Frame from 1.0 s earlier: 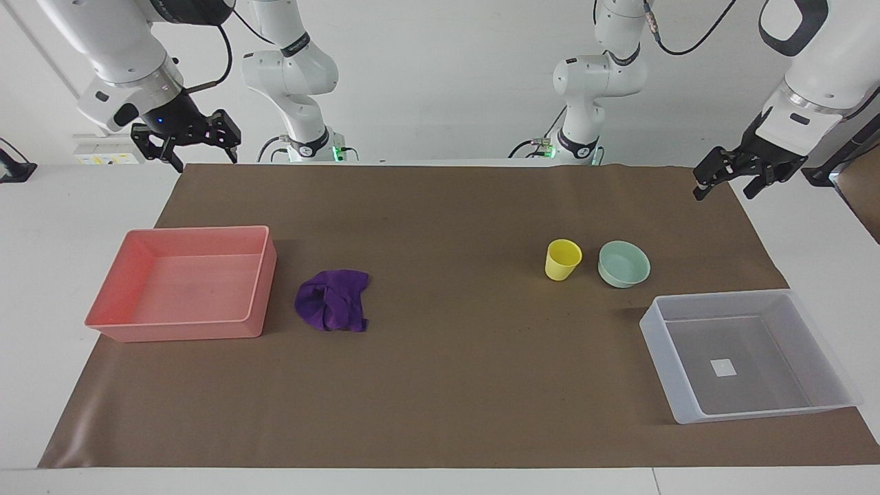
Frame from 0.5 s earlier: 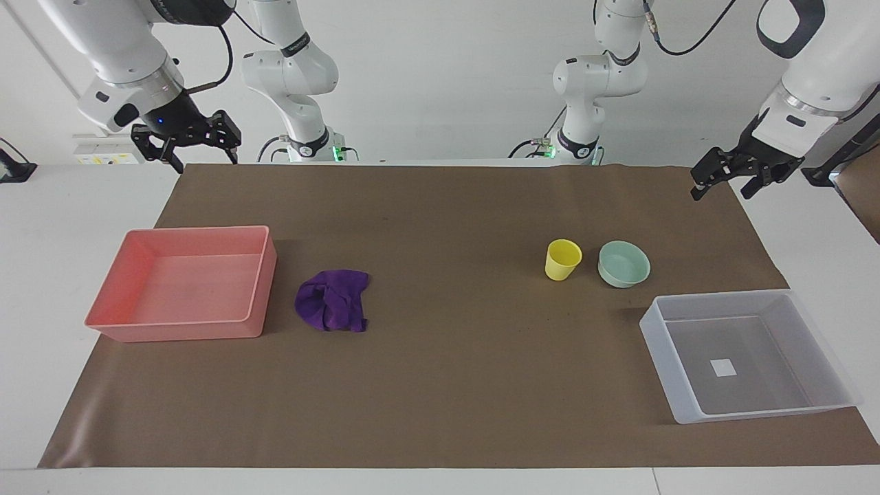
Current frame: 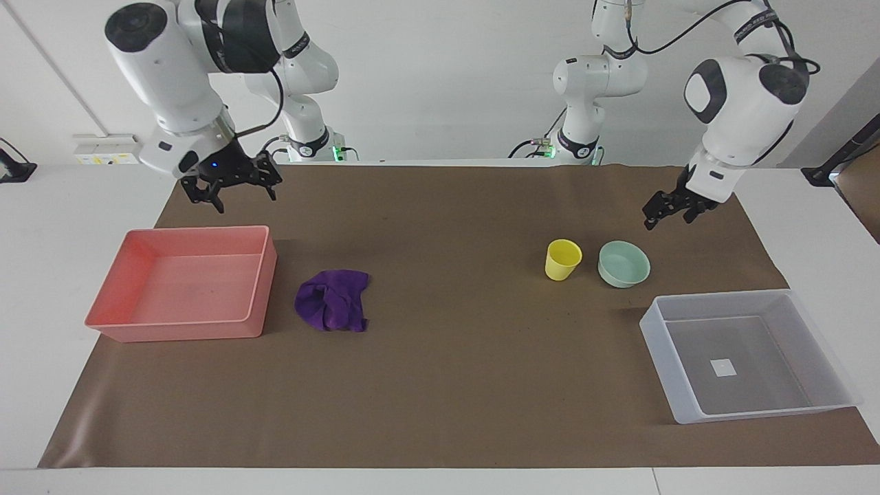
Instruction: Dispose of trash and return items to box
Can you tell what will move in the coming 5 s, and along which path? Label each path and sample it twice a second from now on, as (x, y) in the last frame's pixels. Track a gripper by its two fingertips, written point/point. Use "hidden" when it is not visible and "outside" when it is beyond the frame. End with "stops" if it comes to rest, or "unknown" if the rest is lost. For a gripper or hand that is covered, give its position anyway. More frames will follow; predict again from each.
purple cloth: (333, 300) (333, 300) (333, 301) (331, 299) (301, 259) (222, 242) (209, 261) (219, 278) stops
pale green bowl: (624, 264) (624, 264) (616, 262) (640, 241) (713, 300) (723, 363) stops
robot's left gripper: (647, 228)/(683, 222) (622, 255)/(650, 248) (634, 260)/(636, 259) (662, 233)/(663, 232) (745, 293)/(746, 292) (737, 352)/(743, 349) (709, 310)/(745, 297) (584, 270)/(620, 261) (574, 255)/(608, 247) (572, 257)/(595, 251) (581, 258)/(582, 258)
robot's right gripper: (225, 211)/(273, 200) (292, 281)/(333, 268) (315, 304)/(347, 292) (327, 290)/(330, 289) (303, 243)/(306, 243) (212, 225)/(215, 225) (206, 253)/(209, 252) (210, 266)/(213, 266) (194, 266)/(227, 261) (244, 258)/(286, 252) (248, 228)/(293, 224)

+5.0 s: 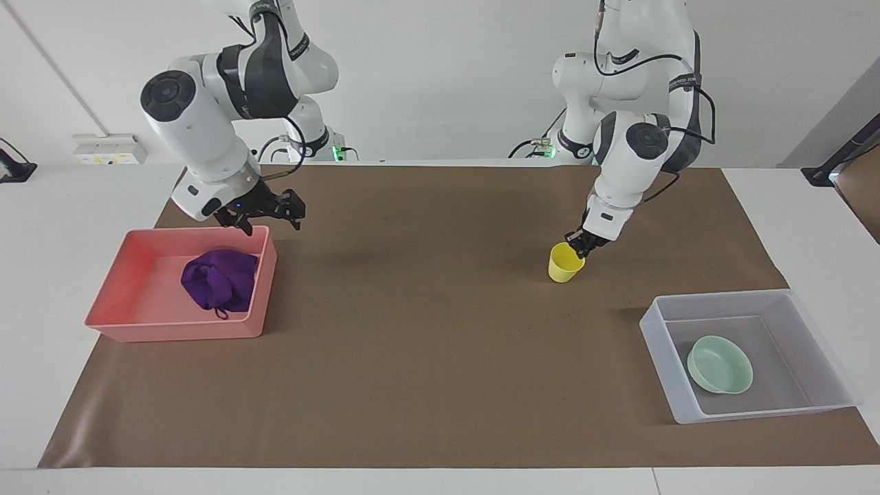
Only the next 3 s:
yellow cup: (565, 261) (638, 273) (733, 322) (736, 348) (729, 352) stops
robot's left gripper: (581, 258)/(582, 258) (654, 264)/(655, 263) (756, 303)/(756, 302) (751, 338)/(752, 337) (731, 334)/(747, 321) (668, 230)/(706, 219) (668, 171)/(713, 167)
robot's right gripper: (252, 232)/(295, 228) (208, 184)/(255, 179) (190, 158)/(241, 152) (195, 163)/(246, 157) stops

